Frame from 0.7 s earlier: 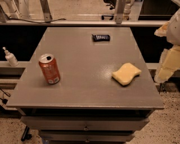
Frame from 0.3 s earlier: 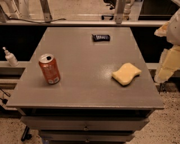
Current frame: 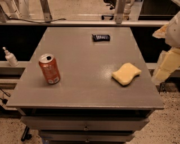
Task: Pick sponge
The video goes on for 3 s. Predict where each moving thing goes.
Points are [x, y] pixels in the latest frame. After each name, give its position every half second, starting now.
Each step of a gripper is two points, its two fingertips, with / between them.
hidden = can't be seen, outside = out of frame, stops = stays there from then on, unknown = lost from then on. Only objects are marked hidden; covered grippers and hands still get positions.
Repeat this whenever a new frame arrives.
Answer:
yellow sponge: [127, 74] [127, 74] [127, 74] [127, 74] [126, 74] [124, 73] [122, 71]
robot gripper: [155, 83]/[153, 35] [144, 82]/[145, 39] [134, 84]/[136, 46] [126, 87]/[129, 53] [123, 87]/[126, 59] [121, 84]/[123, 62] [120, 80]/[121, 61]

